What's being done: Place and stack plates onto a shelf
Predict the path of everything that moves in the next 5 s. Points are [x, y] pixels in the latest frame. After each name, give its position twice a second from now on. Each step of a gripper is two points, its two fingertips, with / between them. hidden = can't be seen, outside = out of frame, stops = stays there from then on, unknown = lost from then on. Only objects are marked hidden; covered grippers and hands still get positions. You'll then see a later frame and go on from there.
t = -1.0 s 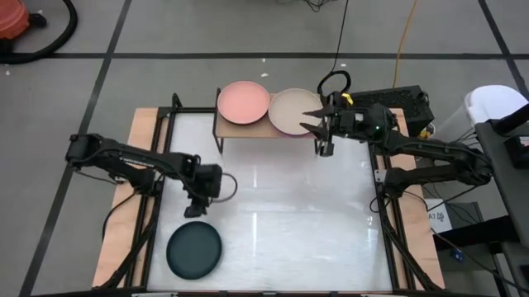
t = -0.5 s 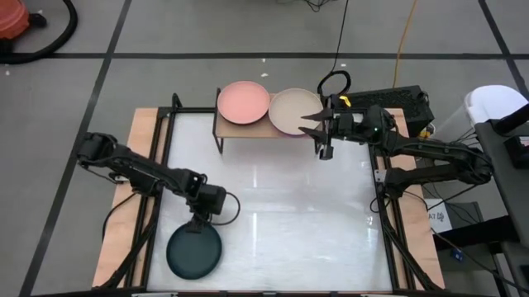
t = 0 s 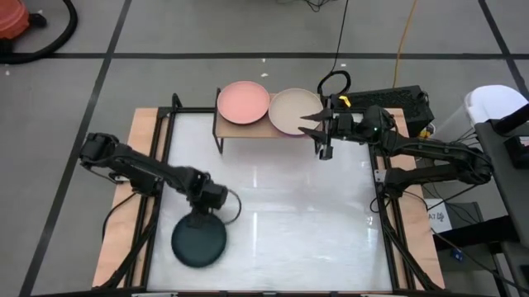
dark green plate: [199, 239] [222, 160] [240, 98] stops
robot's left gripper: [206, 214]/[206, 214] [214, 97]/[214, 97] [222, 83]/[222, 83] [220, 80]/[223, 83] [209, 64]/[211, 68] [198, 112]/[198, 112] [196, 132]/[196, 132] [204, 142]/[204, 143] [206, 146]/[207, 146] stops
robot's right gripper: [300, 125]/[301, 116] [299, 126]/[300, 117] [299, 130]/[300, 121] [299, 131]/[300, 122] [328, 117]/[331, 109] [342, 134]/[342, 133] [352, 139]/[352, 139] [336, 150]/[336, 150] stops

